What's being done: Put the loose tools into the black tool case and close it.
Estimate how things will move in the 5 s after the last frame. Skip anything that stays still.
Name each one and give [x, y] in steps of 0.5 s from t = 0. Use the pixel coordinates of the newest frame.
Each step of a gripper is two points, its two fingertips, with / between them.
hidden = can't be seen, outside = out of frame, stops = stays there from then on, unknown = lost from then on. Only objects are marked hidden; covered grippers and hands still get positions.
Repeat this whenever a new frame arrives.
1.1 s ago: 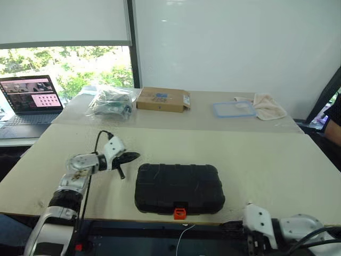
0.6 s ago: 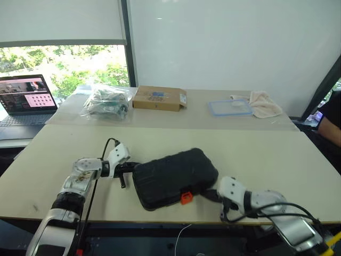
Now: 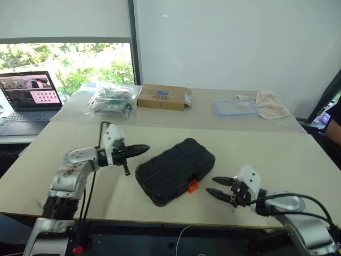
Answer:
left gripper: [150, 146]/[149, 148] [170, 159]/[170, 161] [170, 159]/[169, 161] [170, 160]/[170, 162] stops
right gripper: [206, 189]/[212, 179] [185, 195]/[196, 183] [181, 193]/[194, 183] [183, 192]/[193, 184] [185, 191]/[193, 185] [185, 190]/[193, 184] [182, 189]/[191, 181] [191, 195]/[197, 188] [189, 188]/[191, 185] stops

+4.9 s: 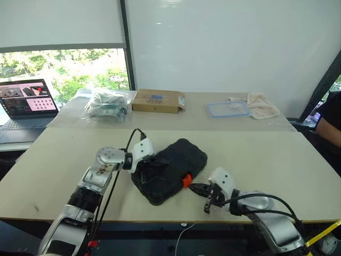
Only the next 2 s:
right gripper: [188, 187]/[189, 185] [186, 186]/[187, 185] [185, 186]/[186, 185] [185, 183]/[186, 181] [184, 180]/[185, 179]

